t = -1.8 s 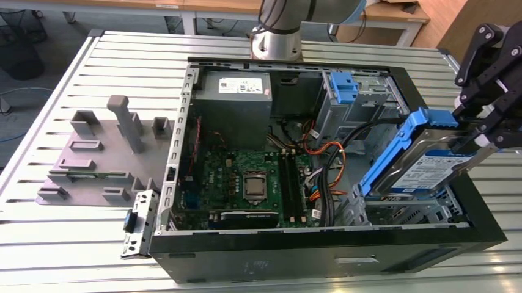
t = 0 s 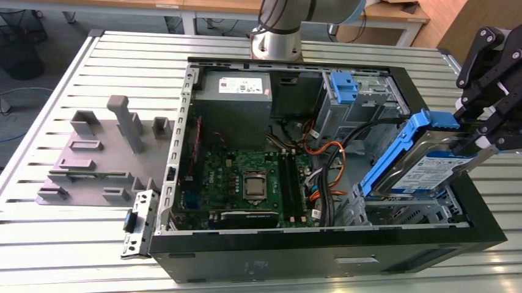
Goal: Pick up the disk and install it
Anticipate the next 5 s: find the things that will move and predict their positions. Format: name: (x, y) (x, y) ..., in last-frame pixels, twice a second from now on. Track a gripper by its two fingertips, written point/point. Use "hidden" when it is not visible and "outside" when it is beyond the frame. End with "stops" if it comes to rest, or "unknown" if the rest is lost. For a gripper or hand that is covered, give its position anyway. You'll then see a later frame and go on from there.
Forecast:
hard disk in blue caddy: (422, 163) (421, 163) (420, 163) (420, 164) (419, 164) (418, 166) (416, 168) (414, 170) (412, 172) (410, 175) (406, 179)
black two-finger gripper: (449, 140)/(456, 153) (449, 140)/(455, 153) (448, 140)/(455, 153) (447, 141)/(454, 154) (446, 142)/(453, 155) (444, 144)/(451, 157) (441, 146)/(448, 159) (439, 148)/(445, 161) (436, 150)/(443, 162) (433, 153)/(439, 165) (428, 157)/(435, 170)

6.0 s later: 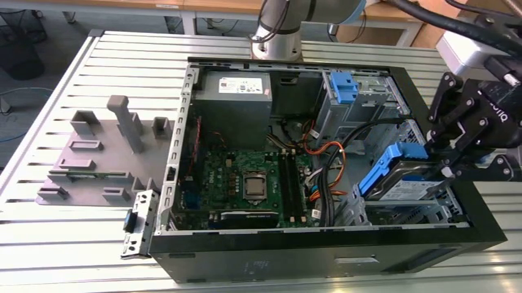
hard disk in blue caddy: (399, 186) (396, 189) (393, 192) (390, 195) (387, 199) (383, 203) (379, 207) (375, 212) (373, 214) stops
black two-finger gripper: (418, 166)/(425, 178) (415, 169)/(422, 181) (412, 172)/(418, 184) (408, 175)/(415, 187) (406, 175)/(413, 188) (405, 173)/(413, 189) (404, 171)/(413, 190) (403, 169)/(412, 191) (401, 168)/(411, 191) stops

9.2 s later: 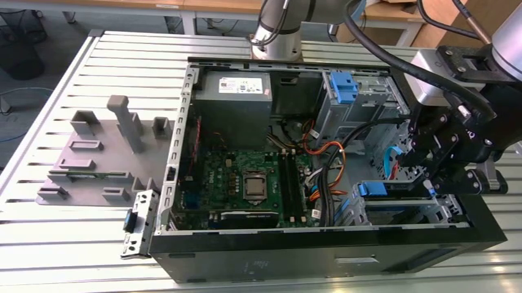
black two-finger gripper: (401, 161)/(411, 186) (401, 161)/(411, 186) (401, 161)/(410, 185) (400, 160)/(409, 184) (400, 160)/(409, 183) (400, 160)/(409, 182) (399, 159)/(409, 180) (399, 159)/(407, 178) (398, 157)/(406, 175) (397, 155)/(406, 173) (398, 151)/(406, 172)

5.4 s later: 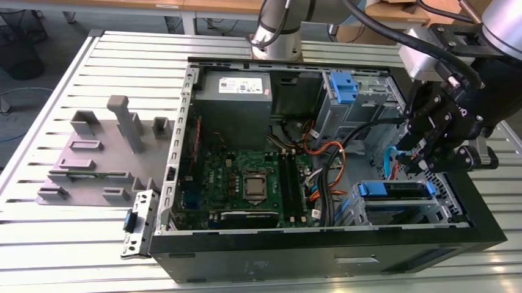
black two-finger gripper: (398, 148)/(406, 171) (398, 148)/(406, 171) (398, 148)/(406, 170) (398, 147)/(406, 170) (397, 148)/(406, 171) (396, 150)/(405, 173) (396, 154)/(405, 176) (396, 158)/(405, 181) stops

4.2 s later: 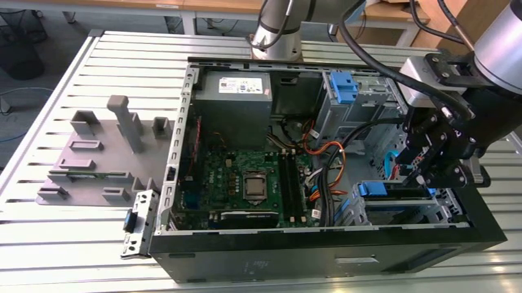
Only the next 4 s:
black two-finger gripper: (396, 161)/(405, 184) (396, 161)/(405, 184) (396, 162)/(405, 184) (397, 168)/(403, 180) (398, 173)/(400, 177) stops

